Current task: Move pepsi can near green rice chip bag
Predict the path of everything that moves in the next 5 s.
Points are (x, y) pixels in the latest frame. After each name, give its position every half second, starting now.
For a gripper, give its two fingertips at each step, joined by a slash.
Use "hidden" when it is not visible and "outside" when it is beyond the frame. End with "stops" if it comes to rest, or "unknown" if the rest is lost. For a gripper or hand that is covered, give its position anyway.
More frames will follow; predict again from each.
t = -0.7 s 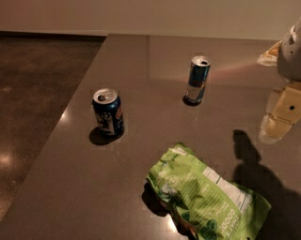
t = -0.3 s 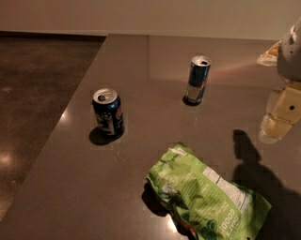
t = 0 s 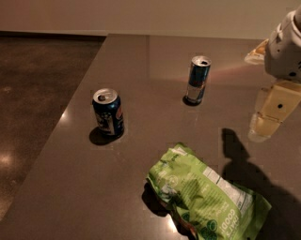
blue Pepsi can: (109, 113) (109, 113) (109, 113) (109, 113) (109, 113) (109, 113) (108, 114) (109, 113) (113, 112) (125, 117) (134, 126)
robot gripper: (256, 139)/(246, 60) (219, 136)/(214, 60) (182, 133)/(182, 60) (151, 135)/(157, 66) (127, 140)/(136, 75) (111, 144)/(122, 79) (102, 136)/(110, 90) (100, 126)/(105, 99) (106, 121)/(111, 96) (119, 126)/(124, 98) (128, 136)/(132, 106)

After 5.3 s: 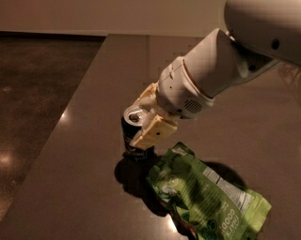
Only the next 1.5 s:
blue Pepsi can: (138, 133) (138, 139) (142, 143) (141, 141)
robot gripper: (133, 144)/(136, 113) (134, 151)/(136, 119) (137, 154)/(139, 123) (136, 152)/(137, 121)

